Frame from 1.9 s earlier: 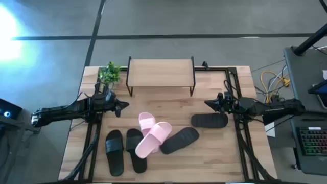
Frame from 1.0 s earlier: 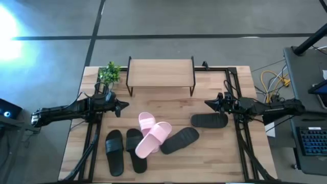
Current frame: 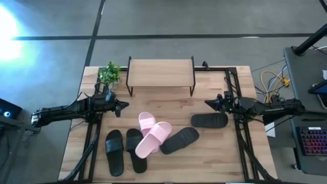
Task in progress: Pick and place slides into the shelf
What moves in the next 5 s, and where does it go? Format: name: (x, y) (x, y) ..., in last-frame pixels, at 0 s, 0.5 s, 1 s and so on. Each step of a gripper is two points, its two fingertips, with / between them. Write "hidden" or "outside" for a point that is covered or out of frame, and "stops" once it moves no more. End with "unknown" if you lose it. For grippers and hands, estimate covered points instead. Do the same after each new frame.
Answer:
robot's left gripper: (129, 104)/(129, 105) (129, 104)/(129, 105) (130, 103)/(130, 103) (130, 95)/(130, 95) (125, 96)/(124, 96) (117, 107)/(116, 108) (118, 99)/(118, 99) (119, 97)/(119, 97) (119, 98)/(118, 98) (123, 101)/(123, 101) (126, 111)/(126, 112)
robot's right gripper: (205, 101)/(205, 101) (206, 96)/(206, 96) (215, 85)/(215, 85) (197, 82)/(197, 82) (179, 97)/(179, 97) (172, 107)/(172, 107) (168, 106)/(168, 106) (164, 109)/(164, 109) (168, 121)/(169, 120) (167, 133)/(170, 128) (158, 146)/(162, 141)

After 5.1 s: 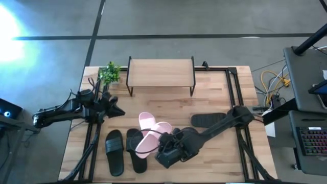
pink slide: (154, 140) (154, 139) (154, 138) (156, 136) (147, 115) (142, 84) (151, 76) (163, 75) (166, 105) (167, 108) (171, 108)
robot's left gripper: (125, 114)/(125, 114) (123, 115)/(123, 115) (124, 115)/(123, 115) (124, 115)/(123, 115) (124, 115)/(124, 115) (126, 109)/(126, 109) (126, 103)/(126, 104) stops
robot's right gripper: (157, 144)/(161, 140) (157, 140)/(160, 135) (159, 133)/(162, 128) (160, 127)/(160, 127) (150, 108)/(150, 108) (145, 70)/(145, 70) (158, 61)/(159, 61) (169, 64)/(169, 64) (166, 97)/(166, 97) (168, 100)/(168, 100) (171, 102)/(172, 99)

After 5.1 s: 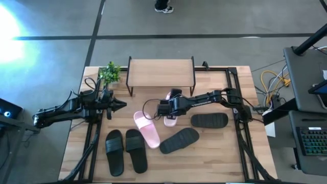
pink slide: (172, 108) (170, 107) (171, 107) (171, 107) (171, 107) (173, 105) (175, 104) (177, 103) (178, 101) stops
pink slide: (147, 129) (147, 129) (147, 129) (147, 129) (147, 127) (160, 120) (173, 112) (182, 108) (185, 109) (189, 110) (191, 111)
robot's right gripper: (171, 103)/(172, 99) (167, 104)/(168, 99) (154, 126)/(152, 121) (148, 127)/(147, 122) (146, 121)/(146, 119) (156, 104)/(156, 104) (177, 106)/(178, 105) (183, 105)/(183, 105) (189, 104)/(189, 104) (192, 104)/(192, 104) (195, 103)/(195, 103)

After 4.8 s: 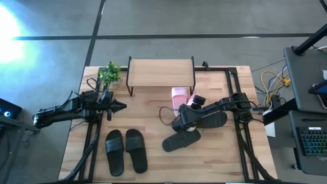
pink slide: (180, 100) (178, 100) (174, 101) (173, 101) (170, 99) (169, 92) (170, 89) (165, 85) stops
pink slide: (193, 112) (189, 109) (192, 114) (188, 119) (177, 122) (171, 121) (171, 103) (173, 105) (174, 96) (177, 96) (177, 98)
black slide with ridged sole: (182, 140) (181, 141) (179, 145) (177, 148) stops
wooden shelf with black frame: (161, 75) (157, 75) (151, 75) (148, 76) (148, 76) (148, 76) (151, 75) (152, 75) (155, 76) (156, 76) (160, 77)
robot's right gripper: (196, 105)/(196, 105) (183, 103)/(183, 103) (193, 103)/(193, 103) (187, 113)/(187, 113) (171, 113)/(171, 113) (170, 112)/(171, 112) (175, 96)/(175, 96) (175, 98)/(175, 98) (175, 87)/(175, 86) (178, 86)/(178, 86) (179, 93)/(181, 90)

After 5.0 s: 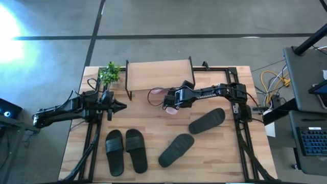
pink slide: (167, 85) (166, 85) (166, 85) (166, 85) (164, 88) (162, 92) (159, 96) stops
robot's right gripper: (179, 93)/(181, 90) (164, 103)/(167, 100) (155, 97)/(155, 96) (149, 90)/(149, 90) (158, 86)/(158, 86) (159, 91)/(159, 91) (163, 101)/(163, 101) (174, 110)/(174, 110) (182, 110)/(182, 110) (186, 105)/(187, 104) (171, 112)/(172, 112)

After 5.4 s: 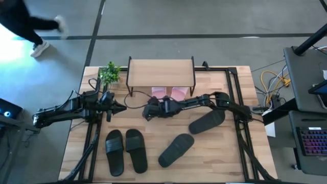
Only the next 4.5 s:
pink slide: (159, 96) (164, 95) (168, 94) stops
black slide with ridged sole: (176, 150) (176, 150) (176, 150) (176, 150) (176, 150) (176, 150) (171, 141) (166, 132) (164, 126) (162, 121)
robot's right gripper: (152, 106)/(152, 106) (149, 101)/(149, 101) (161, 98)/(161, 98) (153, 101)/(153, 100) (162, 124)/(163, 124) (174, 155)/(175, 155) (184, 155)/(186, 154) (172, 132)/(174, 130) (172, 121)/(174, 120) (167, 124)/(170, 124)

